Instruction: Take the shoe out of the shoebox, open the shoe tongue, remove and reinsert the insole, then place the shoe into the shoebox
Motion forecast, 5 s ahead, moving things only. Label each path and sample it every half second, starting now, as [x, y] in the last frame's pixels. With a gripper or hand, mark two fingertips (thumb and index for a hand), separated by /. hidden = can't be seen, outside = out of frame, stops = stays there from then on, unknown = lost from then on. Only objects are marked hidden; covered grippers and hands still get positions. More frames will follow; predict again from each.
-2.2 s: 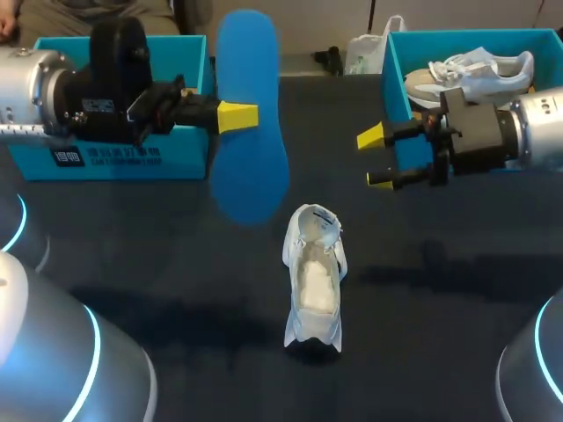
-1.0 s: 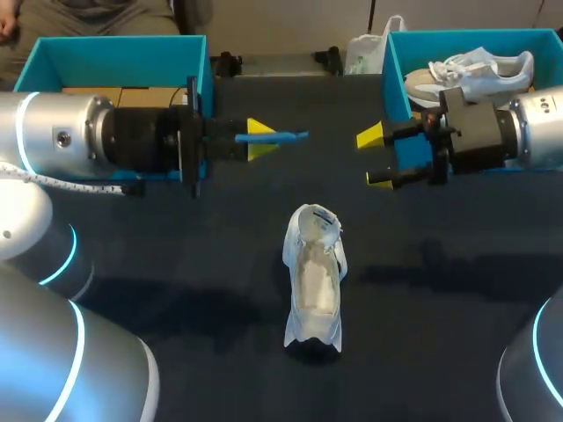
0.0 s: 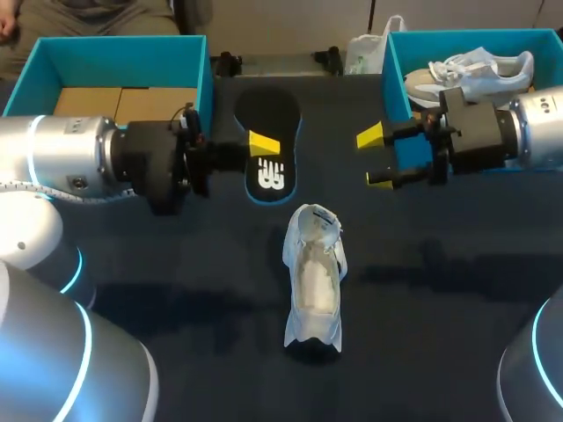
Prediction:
black and blue insole: [268, 143] [260, 136] [259, 134] [259, 134] [250, 129] [248, 139] [252, 157] [259, 163] [272, 176] [278, 179] [280, 179]
robot's left gripper: [280, 151]/[280, 153] [272, 146]/[272, 148] [272, 142]/[272, 144] [272, 142]/[272, 144] [267, 138]/[267, 140] [250, 156]/[250, 157] [262, 168]/[262, 170] [267, 171]/[267, 172] [282, 188]/[282, 189] [291, 192]/[291, 193] [291, 191]/[291, 193]
robot's right gripper: [358, 146]/[367, 179] [358, 146]/[367, 179] [358, 146]/[367, 179] [358, 146]/[367, 179] [358, 146]/[367, 179] [358, 146]/[367, 179] [349, 139]/[358, 171] [337, 134]/[347, 168] [318, 139]/[330, 172] [305, 149]/[316, 180] [284, 151]/[298, 181]

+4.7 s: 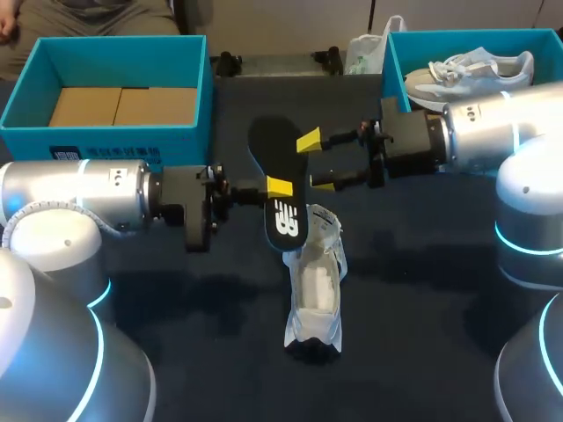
black and blue insole: [281, 180] [280, 178] [280, 176] [280, 174] [284, 179] [289, 184] [293, 190] [294, 195] stops
robot's left gripper: [292, 191]/[292, 193] [291, 191]/[291, 193] [291, 191]/[291, 193] [291, 191]/[291, 193] [288, 181]/[286, 198] [275, 170]/[272, 199] [244, 143]/[232, 173] [245, 135]/[225, 164] [250, 118]/[218, 143] [255, 113]/[214, 134] [267, 109]/[221, 127]
robot's right gripper: [298, 150]/[310, 181] [282, 155]/[293, 180] [279, 167]/[284, 178] [281, 172]/[281, 173] [283, 173]/[283, 175] [289, 176]/[290, 178] [294, 188]/[294, 190] stops

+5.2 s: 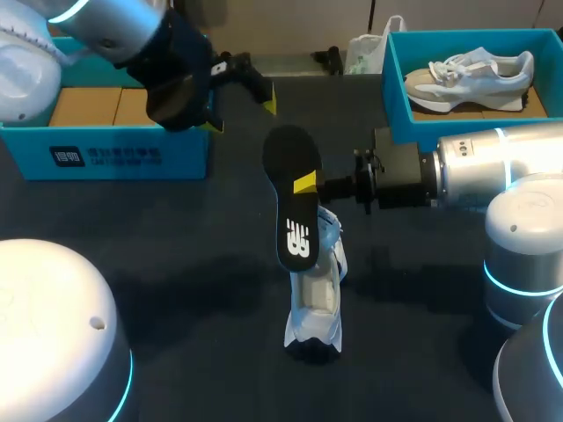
robot's left gripper: [272, 109]/[224, 127] [286, 110]/[236, 126] [293, 110]/[240, 126] [299, 109]/[245, 125] [313, 102]/[257, 119] [326, 102]/[269, 113] [330, 87]/[273, 100] [307, 80]/[252, 103] [285, 86]/[235, 116] [270, 86]/[230, 125] [246, 101]/[217, 143]

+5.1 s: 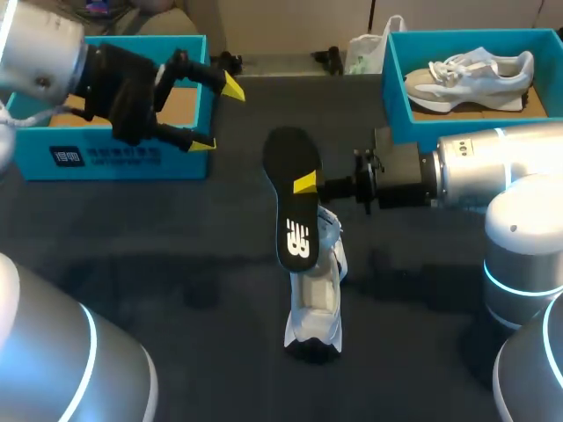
black and blue insole: [294, 195] [294, 195] [294, 195] [295, 197] [298, 202] [299, 204] [300, 204] [300, 203] [297, 206] [288, 216] [276, 228]
human hand: outside [11, 40]/[9, 51] [11, 40]/[9, 53] [11, 40]/[10, 54] [11, 40]/[10, 54] [11, 40]/[9, 54] [9, 40]/[7, 55] [11, 40]/[9, 55] [23, 31]/[22, 49] [32, 26]/[32, 44] [36, 29]/[34, 44]
robot's left gripper: [241, 99]/[216, 142] [236, 119]/[220, 164] [233, 129]/[226, 174] [253, 149]/[254, 192] [269, 154]/[271, 194] [292, 166]/[291, 188] [299, 172]/[298, 185] [302, 176]/[302, 181] [302, 179]/[301, 181] [291, 194]/[291, 196] [277, 197]/[276, 199]
robot's right gripper: [294, 191]/[295, 192] [294, 191]/[295, 192] [294, 191]/[295, 192] [294, 191]/[295, 192] [298, 197]/[299, 198] [299, 198]/[300, 199] [300, 198]/[300, 199] [299, 198]/[300, 199] [301, 193]/[304, 205] [336, 203]/[347, 219] [357, 197]/[368, 214]

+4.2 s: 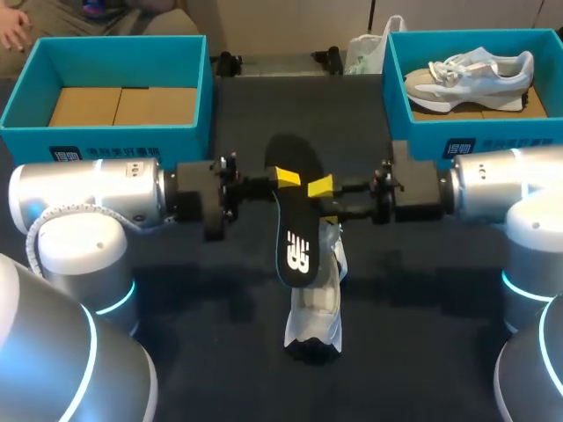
black and blue insole: [296, 208] [283, 221] [271, 233] [260, 246] [254, 258] [249, 272] [249, 286] [257, 299] [265, 296] [272, 294] [278, 293]
human hand: [30, 25]/[30, 44] [34, 28]/[33, 44] [38, 31]/[35, 44] [41, 33]/[37, 44] [42, 33]/[37, 44] [41, 33]/[36, 44] [40, 33]/[35, 44] outside outside outside outside
robot's left gripper: [299, 182]/[299, 185] [282, 198]/[282, 200] [283, 203]/[282, 205] [272, 211]/[272, 214] [277, 239]/[277, 242] [279, 254]/[278, 258] [279, 267]/[279, 271] [289, 289]/[289, 292] [293, 287]/[292, 290] [297, 289]/[297, 292] [301, 292]/[301, 295]
robot's right gripper: [310, 195]/[315, 213] [350, 198]/[361, 215] [370, 215]/[381, 221] [396, 236]/[405, 226] [408, 274]/[412, 245] [400, 299]/[400, 257] [382, 312]/[382, 269] [364, 313]/[365, 270] [350, 314]/[349, 270] [346, 317]/[346, 273] [348, 319]/[348, 275]

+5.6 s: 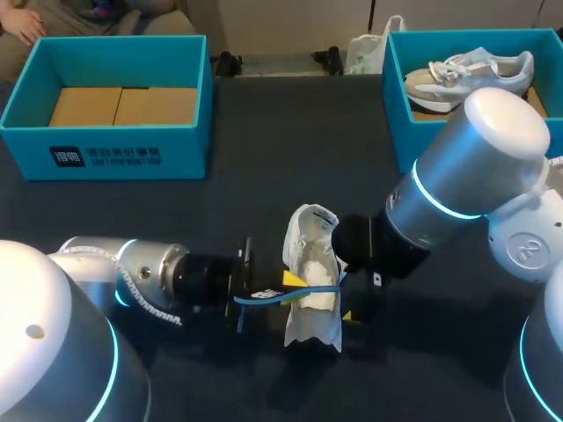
black and blue insole: [286, 292] [290, 290] [294, 290] [297, 288] [305, 286] [310, 288] [311, 294] [312, 300] [312, 296] [314, 286] [316, 277]
robot's left gripper: [308, 289]/[308, 292] [311, 288]/[311, 291] [311, 288]/[311, 291] [312, 285]/[312, 288] [314, 287]/[313, 290] [320, 286]/[319, 288] [318, 278]/[317, 290] [319, 279]/[317, 297] [324, 282]/[323, 292] [320, 285]/[319, 288] [323, 279]/[323, 283]

